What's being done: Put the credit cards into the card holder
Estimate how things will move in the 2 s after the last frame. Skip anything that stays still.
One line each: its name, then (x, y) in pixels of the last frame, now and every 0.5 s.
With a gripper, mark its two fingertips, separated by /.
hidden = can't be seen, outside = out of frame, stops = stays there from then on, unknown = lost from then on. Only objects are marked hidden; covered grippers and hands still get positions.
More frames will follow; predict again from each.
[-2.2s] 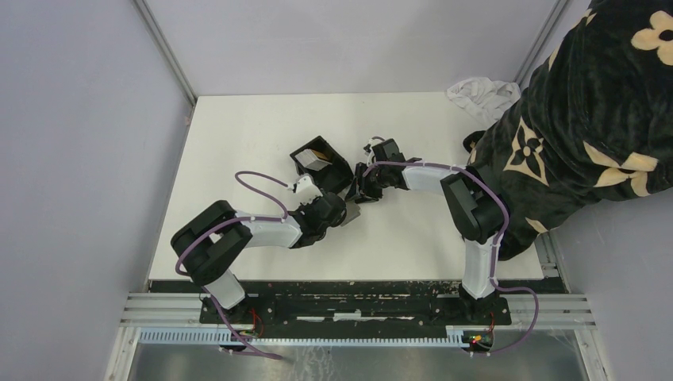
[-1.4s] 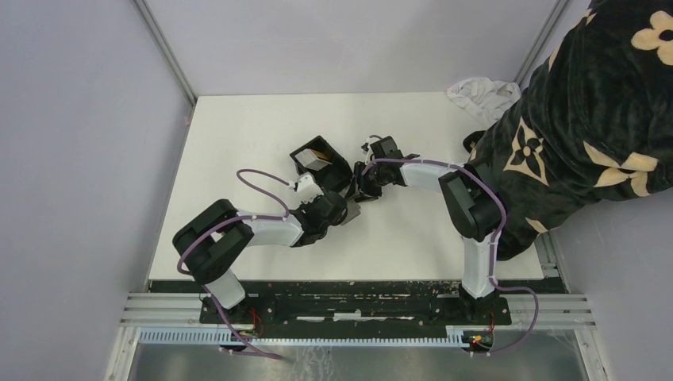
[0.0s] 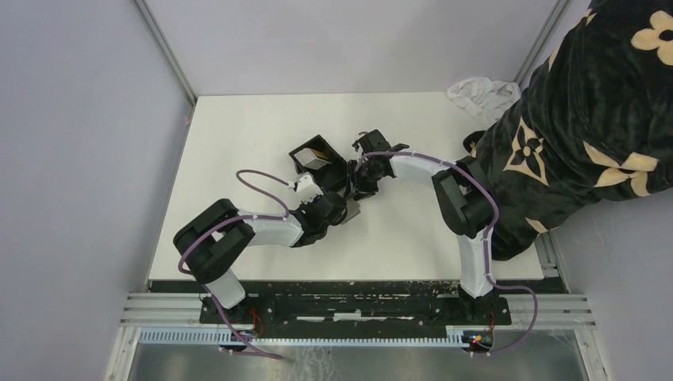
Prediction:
robot's left gripper: (329, 212)/(334, 209) (329, 212)/(334, 209) (328, 210)/(335, 207) (323, 198)/(339, 194) (275, 191)/(302, 178)
robot's right gripper: (344, 200)/(351, 200) (343, 199)/(350, 199) (337, 201)/(353, 199) (341, 181)/(367, 176) (364, 168)/(392, 161)

